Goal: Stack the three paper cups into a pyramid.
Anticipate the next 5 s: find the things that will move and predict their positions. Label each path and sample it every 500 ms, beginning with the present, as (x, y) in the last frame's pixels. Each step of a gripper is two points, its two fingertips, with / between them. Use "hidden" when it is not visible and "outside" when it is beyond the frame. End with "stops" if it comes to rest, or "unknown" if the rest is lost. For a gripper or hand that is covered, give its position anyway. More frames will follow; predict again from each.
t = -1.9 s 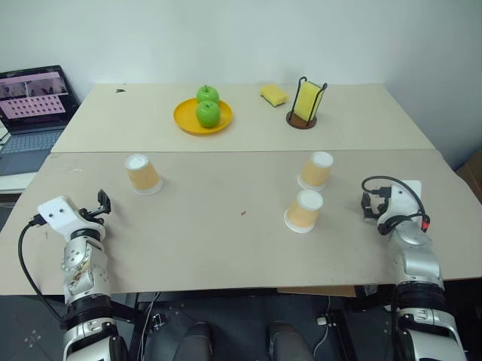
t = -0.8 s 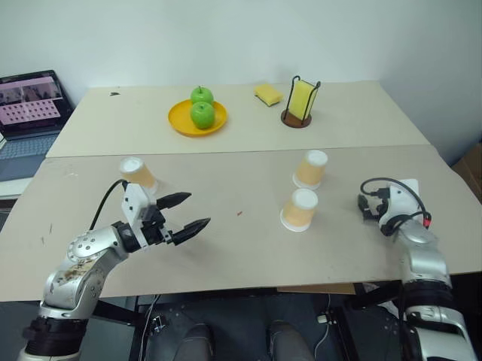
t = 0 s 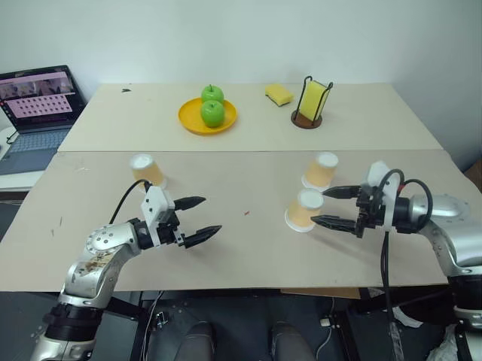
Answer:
tan paper cup: (300, 210) (300, 210) (299, 208) (270, 195) (220, 192) (217, 193) (221, 190) stops
left gripper: (206, 199)/(222, 226) (203, 198)/(221, 224) (200, 200)/(218, 226) (195, 204)/(214, 230) (178, 207)/(200, 231) (164, 210)/(190, 232) (173, 209)/(197, 233) (182, 213)/(202, 241) stops
right gripper: (310, 218)/(322, 193) (296, 209)/(308, 184) (293, 208)/(304, 186) (265, 194)/(276, 171) (212, 190)/(220, 169) (212, 190)/(221, 168) (248, 179)/(260, 156) (300, 180)/(324, 165) (307, 168)/(334, 158) (306, 154)/(334, 146) (304, 148)/(332, 141)

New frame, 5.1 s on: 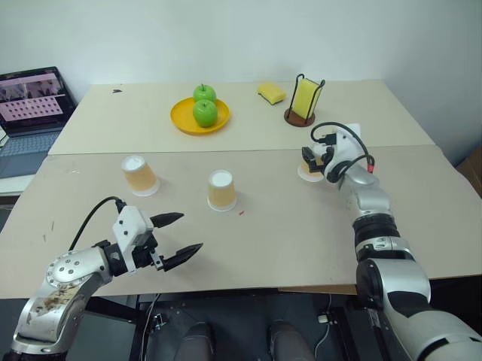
tan paper cup: (221, 190) (221, 190) (221, 190) (212, 189) stops
tan paper cup: (315, 163) (298, 169) (257, 186) (240, 195) (240, 190) stops
left gripper: (184, 214)/(203, 243) (185, 213)/(204, 242) (187, 211)/(206, 240) (185, 211)/(204, 240) (182, 210)/(203, 239) (182, 210)/(203, 238) (182, 209)/(203, 238) (171, 204)/(194, 227) (145, 191)/(173, 200) (118, 178)/(151, 174) (123, 170)/(153, 166)
right gripper: (304, 147)/(331, 141) (289, 157)/(306, 147) (245, 182)/(253, 162) (227, 192)/(234, 172) (227, 188)/(233, 168) (225, 187)/(234, 167) (223, 183)/(232, 158) (232, 171)/(243, 146) (257, 167)/(273, 144) (283, 162)/(303, 143) (284, 162)/(304, 143)

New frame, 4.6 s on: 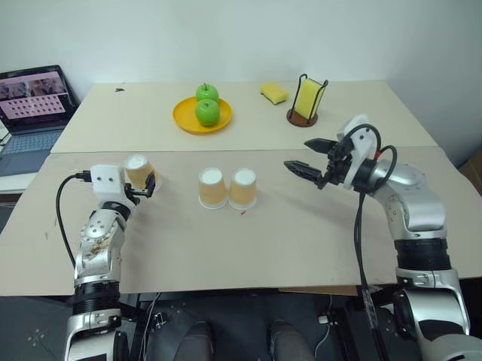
tan paper cup: (141, 175) (143, 175) (144, 175) (151, 156) (195, 132) (224, 145) (221, 151) (222, 156) (225, 157) stops
left gripper: (119, 174)/(153, 171) (123, 169)/(153, 165) (128, 164)/(154, 160) (134, 142)/(160, 141) (185, 107)/(204, 120) (224, 116)/(235, 138) (222, 123)/(233, 145) (223, 130)/(233, 151) stops
right gripper: (283, 162)/(304, 143) (284, 162)/(305, 143) (285, 162)/(306, 144) (285, 163)/(306, 146) (291, 169)/(313, 153) (298, 173)/(321, 159) (299, 173)/(324, 159) (299, 174)/(323, 159) (300, 175)/(325, 161) stops

